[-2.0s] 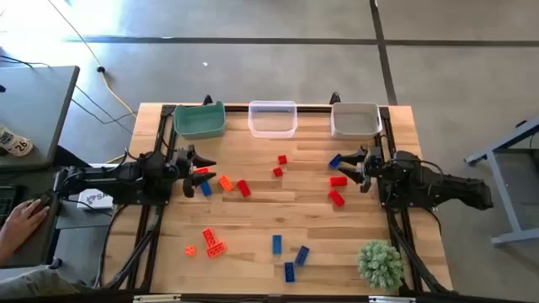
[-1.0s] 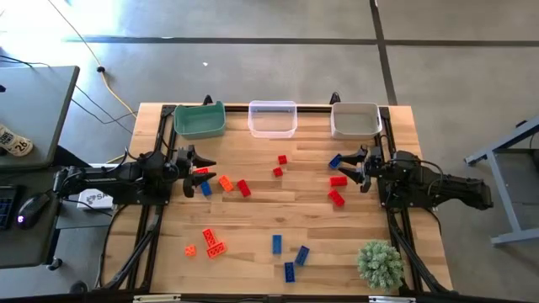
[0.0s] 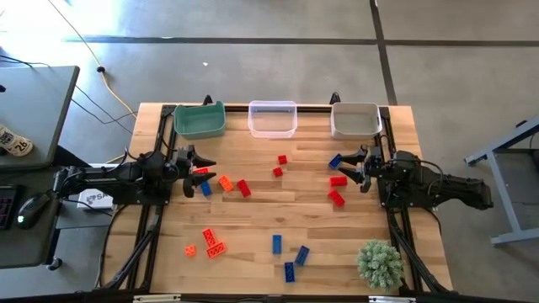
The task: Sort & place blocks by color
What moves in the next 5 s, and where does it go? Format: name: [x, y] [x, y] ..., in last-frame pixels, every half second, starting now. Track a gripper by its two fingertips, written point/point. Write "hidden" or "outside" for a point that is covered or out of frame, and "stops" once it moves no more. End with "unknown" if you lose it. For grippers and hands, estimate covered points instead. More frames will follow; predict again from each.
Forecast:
robot's left gripper: [216, 165]/[216, 175] [216, 165]/[216, 175] [216, 165]/[216, 175] [216, 161]/[217, 169] [214, 153]/[215, 162] [207, 143]/[208, 154] [216, 138]/[218, 151] [226, 137]/[228, 150] [228, 132]/[231, 145] [234, 156]/[231, 168] [233, 174]/[228, 185]

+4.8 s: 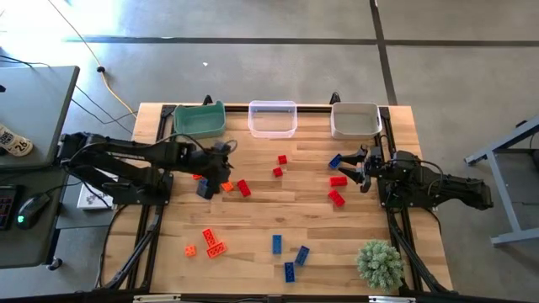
orange rectangular block: [226, 183] hidden hidden hidden hidden hidden hidden hidden [207, 110] [217, 123] hidden
robot's left gripper: [233, 170]/[228, 181] [231, 179]/[224, 189] [228, 180]/[221, 189] [226, 179]/[219, 187] [223, 181]/[221, 186] [230, 173]/[229, 178] [224, 137]/[226, 142] [203, 116]/[207, 120] [195, 113]/[201, 118] [197, 113]/[206, 120] [207, 113]/[215, 120]
robot's right gripper: [338, 168]/[338, 159] [338, 168]/[338, 159] [338, 168]/[338, 159] [338, 168]/[338, 159] [338, 168]/[338, 159] [338, 168]/[338, 159] [338, 168]/[338, 159] [339, 160]/[338, 157] [341, 153]/[341, 151] [349, 140]/[349, 137] [344, 140]/[349, 140]

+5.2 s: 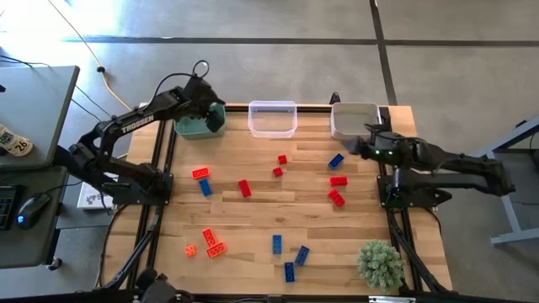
blue rectangular block: [336, 161] [336, 161] [336, 161] [336, 161] [336, 161] hidden hidden hidden hidden [350, 120] [343, 123]
robot's left gripper: [209, 106]/[217, 114] [209, 101]/[217, 109] [209, 101]/[217, 109] [209, 101]/[217, 109] [209, 101]/[217, 109] [212, 103]/[220, 112] [219, 121]/[227, 129] [223, 148]/[230, 157] [221, 176]/[224, 188] [238, 173]/[237, 186] [245, 172]/[238, 183]
robot's right gripper: [339, 141]/[346, 143] [331, 149]/[340, 154] [334, 158]/[343, 163] [331, 159]/[341, 165] [332, 161]/[340, 165] [328, 154]/[334, 155] [332, 118]/[338, 118] [355, 115]/[361, 114] [352, 112]/[357, 111] [350, 114]/[359, 112] [342, 117]/[351, 116]

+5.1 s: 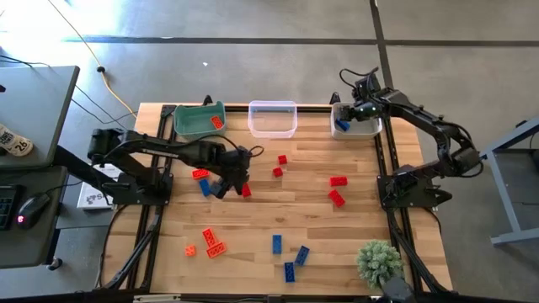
red rectangular block: [243, 188] [243, 188] hidden hidden [266, 168] [270, 133] [268, 111] [269, 119] [269, 124] stops
robot's left gripper: [245, 173]/[237, 183] [248, 179]/[238, 186] [250, 182]/[240, 188] [247, 183]/[242, 187] [255, 172]/[254, 178] [264, 133]/[266, 138] [262, 114]/[266, 118] [260, 112]/[266, 118] [262, 126]/[268, 134] [260, 151]/[266, 161] [260, 184]/[267, 193]
robot's right gripper: [341, 117]/[349, 116] [335, 118]/[343, 118] [330, 121]/[339, 121] [327, 125]/[336, 124] [319, 136]/[327, 134] [315, 147]/[321, 144] [313, 151]/[319, 148] [311, 171]/[314, 165] [306, 191]/[306, 182] [307, 210]/[303, 199] [309, 232]/[301, 222]

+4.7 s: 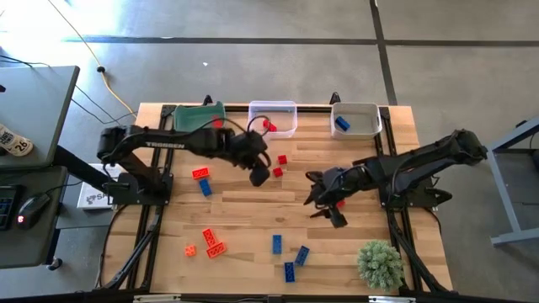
blue rectangular block: [302, 256] [302, 256] [302, 256] [302, 256] [301, 256] [297, 247] [293, 234] hidden hidden hidden hidden
robot's left gripper: [261, 162]/[268, 172] [255, 195]/[262, 204] [246, 209]/[253, 219] [246, 209]/[253, 219] [246, 206]/[254, 215] [246, 195]/[253, 205] [238, 167]/[244, 178] [238, 147]/[244, 158] [242, 145]/[247, 157] [244, 159]/[249, 170] [231, 186]/[236, 197]
robot's right gripper: [310, 218]/[305, 207] [305, 243]/[297, 233] [308, 257]/[299, 249] [306, 256]/[297, 249] [306, 257]/[298, 249] [302, 253]/[298, 248] [296, 211]/[295, 205] [308, 147]/[312, 142] [339, 112]/[346, 110] [354, 118]/[360, 116] [353, 128]/[359, 126]

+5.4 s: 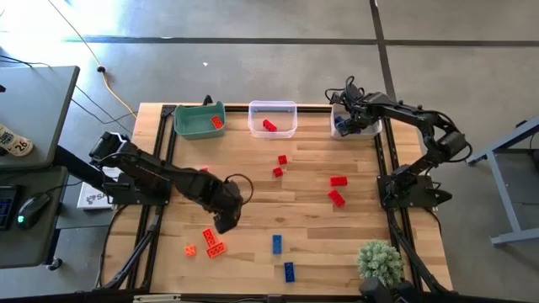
robot's left gripper: [220, 204]/[226, 215] [213, 217]/[218, 229] [206, 230]/[211, 242] [193, 247]/[195, 261] [187, 244]/[190, 257] [186, 243]/[189, 255] [188, 243]/[190, 256] [192, 242]/[194, 252] [194, 242]/[196, 247] [199, 211]/[201, 216] [201, 153]/[205, 158]
robot's right gripper: [352, 128]/[361, 124] [350, 132]/[360, 128] [350, 129]/[360, 125] [348, 126]/[357, 122] [343, 129]/[352, 124] [342, 129]/[351, 124] [342, 129]/[351, 124] [343, 129]/[352, 124] [340, 130]/[348, 125] [325, 129]/[332, 125] [315, 142]/[322, 139]

